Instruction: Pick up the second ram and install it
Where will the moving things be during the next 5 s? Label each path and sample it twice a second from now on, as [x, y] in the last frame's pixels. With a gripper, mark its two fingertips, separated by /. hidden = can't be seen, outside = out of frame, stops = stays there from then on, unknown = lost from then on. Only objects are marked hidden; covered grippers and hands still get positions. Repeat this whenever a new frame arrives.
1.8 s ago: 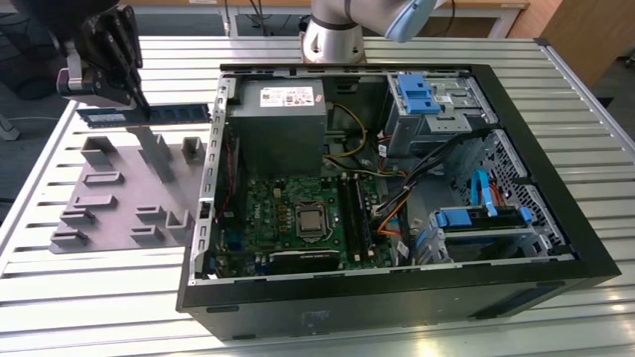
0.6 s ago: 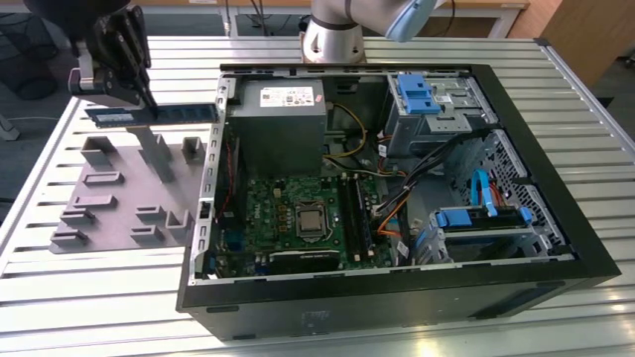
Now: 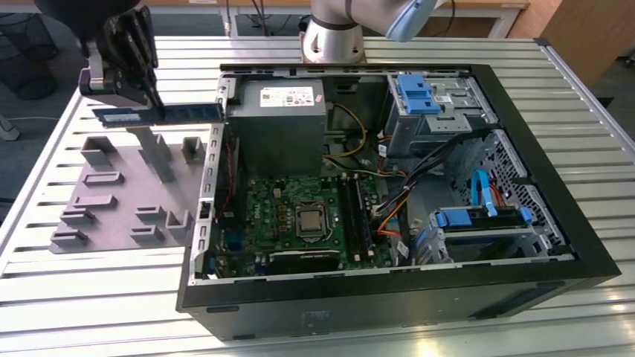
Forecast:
blue RAM stick: [159, 115] [164, 115] [169, 115] [176, 115] [182, 115] [189, 114] [195, 114] [200, 114] [206, 114] [212, 114] [218, 114]
gripper: [160, 122]/[160, 125] [165, 122]/[165, 125] [171, 122]/[170, 125] [176, 122]/[176, 124] [182, 122]/[181, 124] [188, 122]/[188, 124] [194, 122]/[194, 124] [200, 121]/[200, 124] [205, 121]/[205, 124] [211, 121]/[211, 124] [217, 121]/[217, 124]

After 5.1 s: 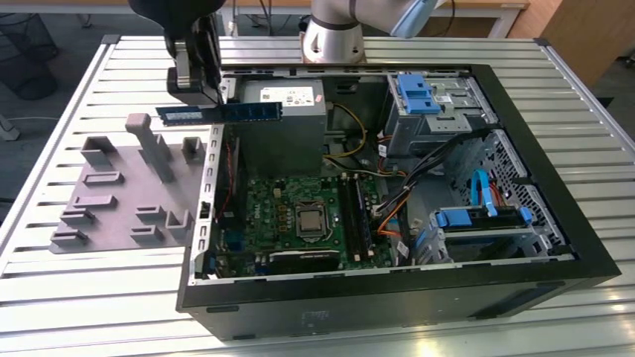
blue RAM stick: [219, 114] [225, 114] [231, 113] [238, 113] [245, 113] [252, 113] [260, 113] [266, 113] [272, 113] [277, 112] [283, 112]
gripper: [219, 121]/[218, 124] [225, 121]/[224, 123] [231, 121]/[231, 123] [238, 121]/[238, 123] [244, 121]/[244, 123] [251, 120]/[251, 123] [257, 120]/[257, 123] [263, 120]/[263, 123] [269, 120]/[269, 123] [274, 120]/[274, 122] [279, 120]/[279, 122]

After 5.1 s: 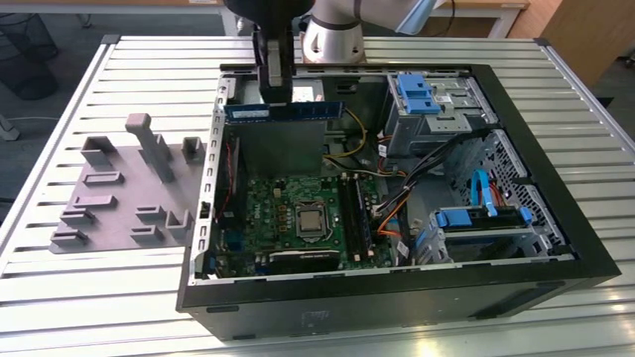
blue RAM stick: [284, 112] [289, 112] [295, 112] [301, 112] [306, 112] [312, 112] [318, 112] [324, 112] [330, 111] [335, 111] [343, 111]
gripper: [281, 120]/[281, 122] [286, 120]/[286, 122] [291, 120]/[291, 122] [296, 120]/[296, 122] [301, 119]/[301, 122] [307, 119]/[307, 122] [311, 119]/[311, 122] [315, 119]/[316, 121] [323, 119]/[323, 121] [330, 119]/[330, 121] [338, 119]/[338, 121]

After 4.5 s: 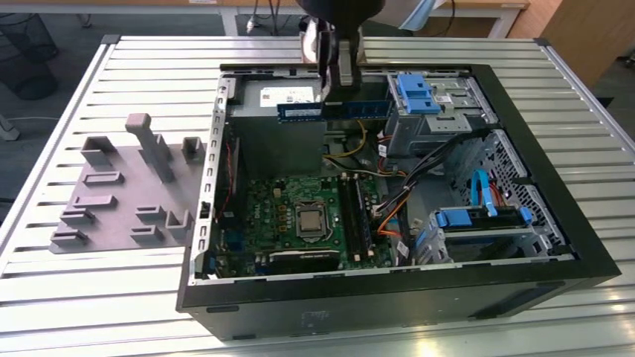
blue RAM stick: [335, 111] [343, 111] [350, 111] stops
gripper: [330, 119]/[330, 121] [338, 119]/[338, 121] [344, 119]/[345, 121] stops

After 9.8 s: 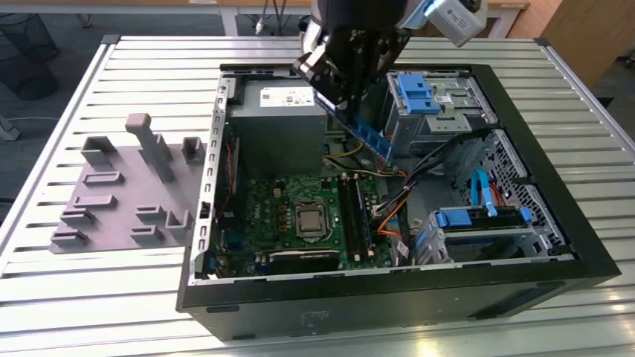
blue RAM stick: [351, 122] [351, 123] [351, 125] [351, 126] [351, 127] [350, 128] [349, 130] [349, 131] [349, 132] stops

